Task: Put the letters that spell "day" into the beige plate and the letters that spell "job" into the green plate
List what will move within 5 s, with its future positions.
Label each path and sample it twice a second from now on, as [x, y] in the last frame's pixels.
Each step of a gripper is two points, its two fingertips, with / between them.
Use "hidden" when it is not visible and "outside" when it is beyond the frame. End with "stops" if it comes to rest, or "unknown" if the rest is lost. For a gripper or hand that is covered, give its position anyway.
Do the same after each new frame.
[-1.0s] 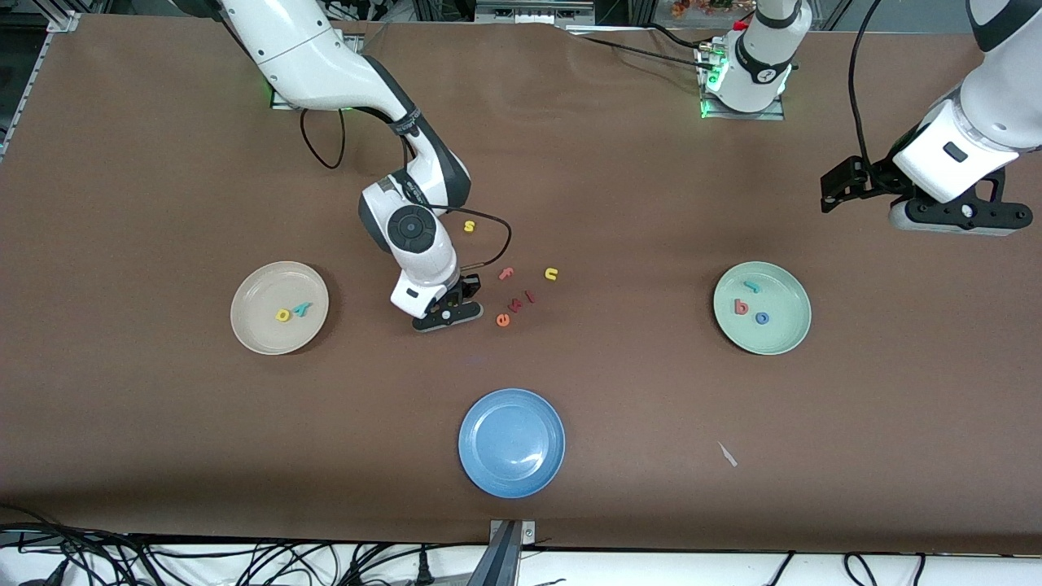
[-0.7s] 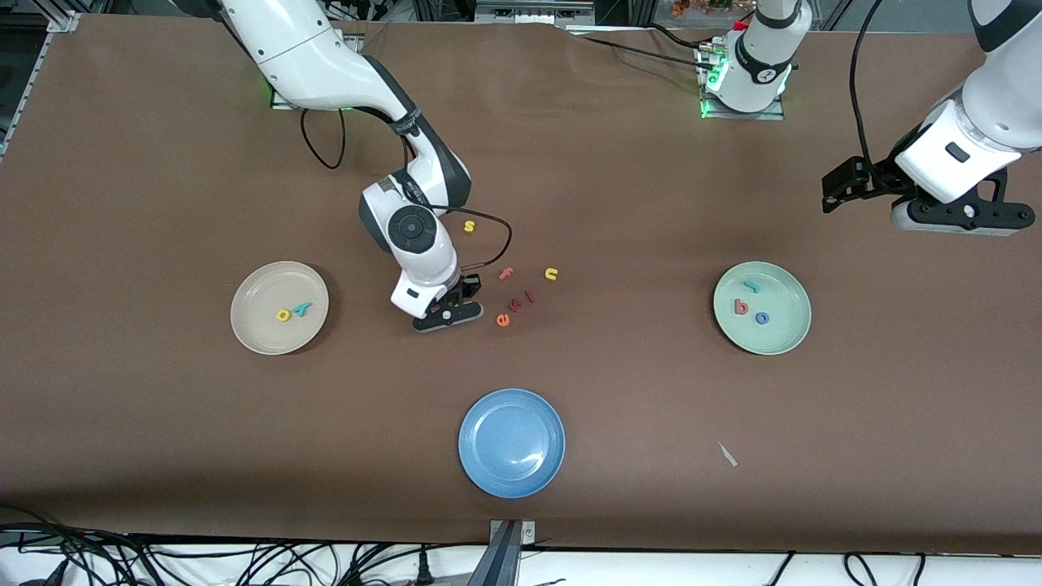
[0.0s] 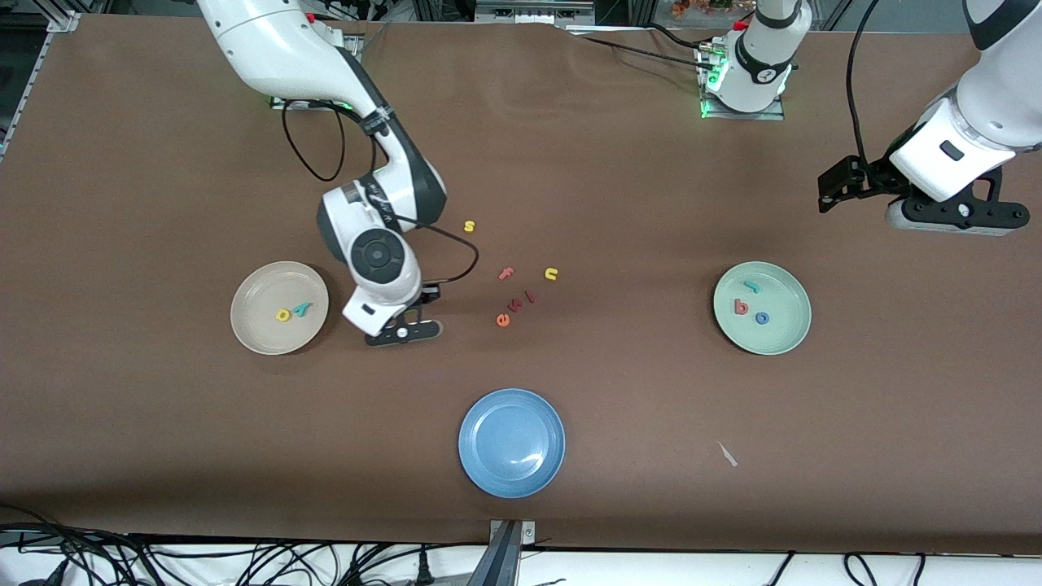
robot's right gripper: [401, 305]/[414, 303] [326, 310]/[339, 307] [268, 296]/[281, 292] [254, 302]/[275, 294] [257, 302]/[301, 286] [257, 293]/[302, 279] [262, 277]/[308, 268] [253, 278]/[297, 273] [206, 270]/[257, 262] [142, 250]/[197, 246] [116, 222]/[174, 218]

